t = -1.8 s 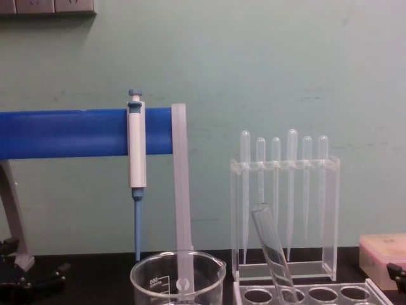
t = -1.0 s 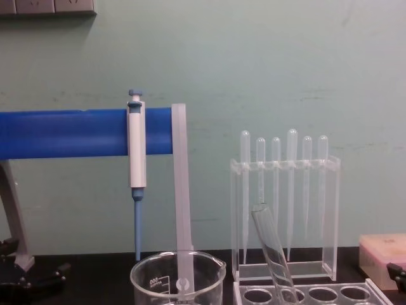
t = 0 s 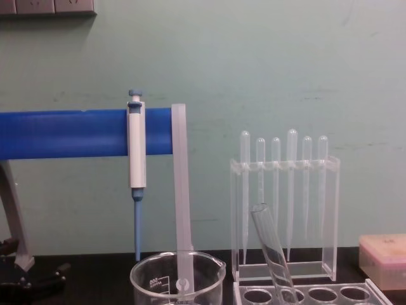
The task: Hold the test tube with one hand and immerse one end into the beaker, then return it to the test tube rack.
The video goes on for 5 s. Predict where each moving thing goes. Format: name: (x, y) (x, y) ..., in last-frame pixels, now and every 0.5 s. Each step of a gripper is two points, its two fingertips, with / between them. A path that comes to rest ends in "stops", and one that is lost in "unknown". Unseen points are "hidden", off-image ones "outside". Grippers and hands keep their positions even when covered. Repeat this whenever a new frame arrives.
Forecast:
glass test tube: (280, 270) (280, 270) (280, 270) (280, 270) (279, 268) (290, 238) (308, 184) (267, 150) (209, 145) (191, 149) (192, 149)
robot's right gripper: outside (363, 285)/(385, 232) (281, 274)/(309, 227) (248, 267)/(276, 226) (253, 259)/(267, 238) (268, 224)/(275, 215) (302, 138)/(311, 135) (262, 100)/(272, 97) (185, 102)/(197, 98) (178, 106)/(190, 103) (179, 106)/(191, 102)

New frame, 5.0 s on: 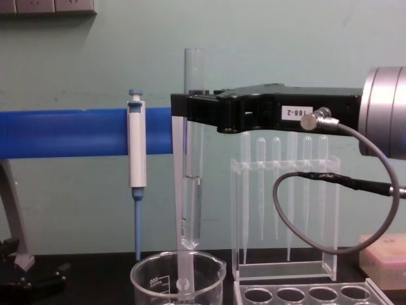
glass test tube: (192, 149) (184, 171) (179, 193) (179, 218) (175, 237) (180, 249) (182, 252) stops
robot's right gripper: (179, 106)/(191, 102) (173, 120)/(185, 116) (165, 155)/(176, 149) (164, 183)/(175, 176) (159, 209)/(170, 202) (164, 225)/(175, 217) (167, 229)/(179, 222) stops

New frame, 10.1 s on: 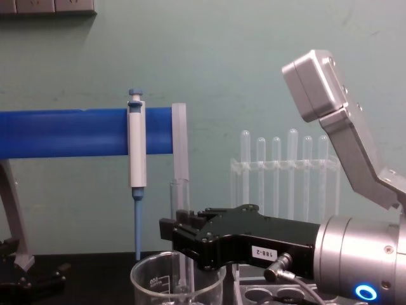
glass test tube: (183, 253) (183, 253) (183, 253) (183, 253) (183, 253) (183, 253) (183, 253) (183, 253) (185, 240) (221, 222) (258, 205)
robot's right gripper: (167, 228)/(178, 221) (167, 228)/(178, 221) (167, 228)/(178, 221) (167, 228)/(178, 221) (167, 228)/(178, 221) (167, 228)/(178, 221) (167, 228)/(178, 221) (167, 228)/(178, 221) (170, 210)/(182, 203) (172, 111)/(184, 107) (255, 84)/(267, 80)

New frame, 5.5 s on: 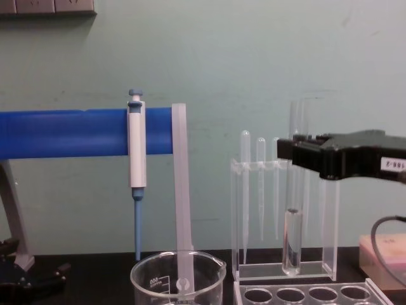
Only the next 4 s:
glass test tube: (295, 188) (290, 206) (286, 217) (287, 234) (288, 247) (285, 253) (282, 255) stops
robot's right gripper: (284, 150)/(294, 146) (279, 168)/(289, 164) (273, 176)/(283, 172) (273, 198)/(283, 194) (275, 221)/(285, 216) (266, 219)/(288, 209) (302, 149)/(348, 134) (386, 209)/outside outside

